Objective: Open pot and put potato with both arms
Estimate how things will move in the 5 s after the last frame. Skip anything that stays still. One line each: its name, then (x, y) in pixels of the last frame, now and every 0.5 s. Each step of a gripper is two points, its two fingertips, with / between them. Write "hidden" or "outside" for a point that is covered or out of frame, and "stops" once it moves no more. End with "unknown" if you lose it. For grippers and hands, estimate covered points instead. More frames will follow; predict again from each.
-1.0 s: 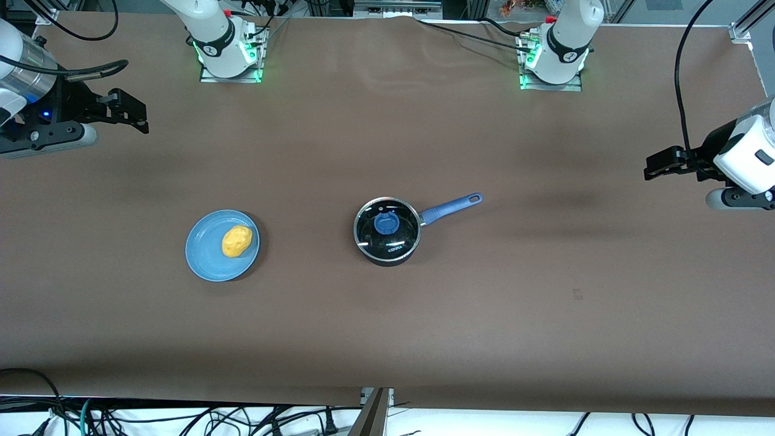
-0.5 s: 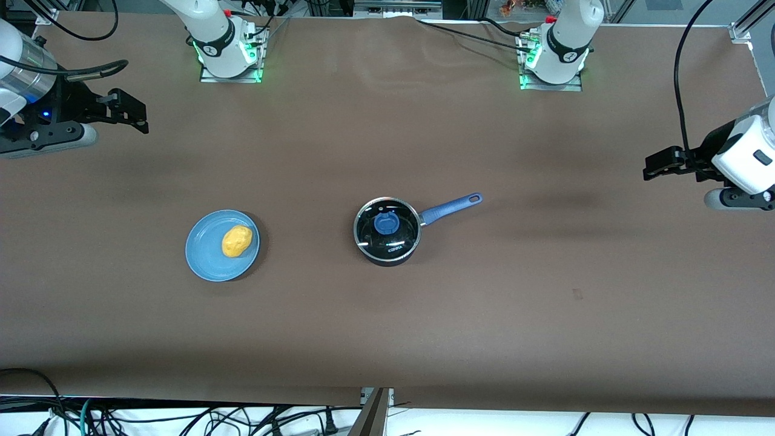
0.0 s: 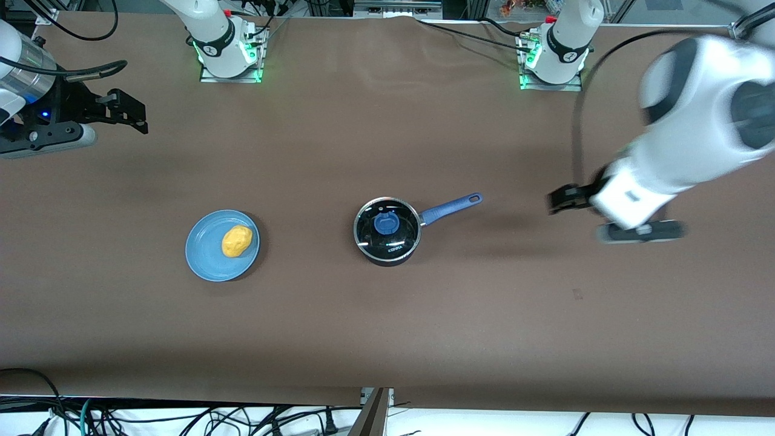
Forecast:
glass lid with blue knob: (387, 229) (387, 229) (387, 229) (387, 229) (387, 229) (387, 229) (387, 229) (387, 231) (464, 247) (544, 263) (603, 268)
robot's left gripper: (557, 208)/(601, 207) (446, 230)/(483, 225) (397, 229)/(432, 222) (373, 229)/(408, 223) (370, 227)/(404, 223) (371, 227)/(403, 223) (375, 227)/(399, 225) (378, 230)/(399, 227) (419, 249)/(442, 247) (535, 265)/(558, 267) (621, 267)/(644, 272)
robot's right gripper: (95, 139)/(144, 130) (95, 139)/(144, 130) (96, 140)/(145, 131) (96, 140)/(145, 131) (96, 140)/(145, 131) (96, 140)/(145, 131) (96, 140)/(145, 131) (96, 140)/(145, 131) (96, 140)/(145, 131) (132, 173)/(175, 165) (186, 220)/(222, 220)

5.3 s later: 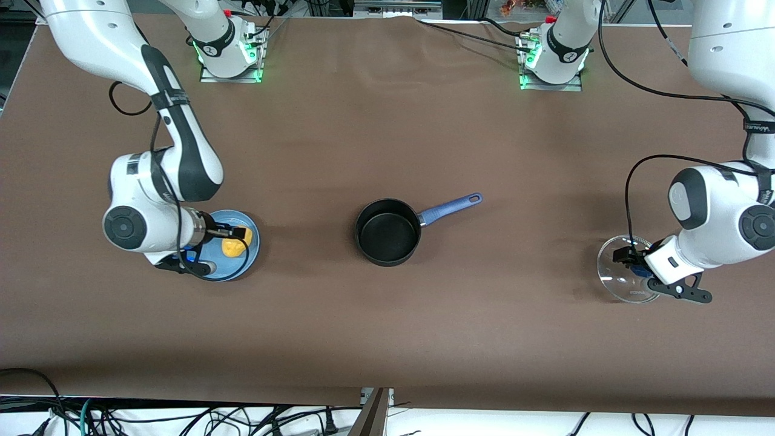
glass lid with blue knob: (631, 269) (623, 266) (616, 263) stops
yellow potato: (237, 241) (237, 241) (238, 241) (239, 240) (274, 228) (345, 221) (378, 225) (383, 233) (387, 238) stops
robot's left gripper: (625, 266)/(647, 271) (615, 257)/(636, 262) (617, 259)/(650, 266) (645, 254)/(683, 259) (658, 223)/(702, 221) (687, 188)/(733, 185) (680, 189)/(726, 186) (682, 189)/(728, 186) (673, 193)/(719, 191) (650, 193)/(696, 194) (649, 194)/(696, 195)
robot's right gripper: (206, 226)/(239, 231) (216, 236)/(247, 244) (221, 238)/(248, 244) (225, 239)/(245, 243) (253, 227)/(274, 235) (332, 212)/(350, 226) (370, 213)/(387, 231) (342, 221)/(367, 244) (244, 194)/(280, 208) (145, 141)/(186, 144) (119, 138)/(164, 136)

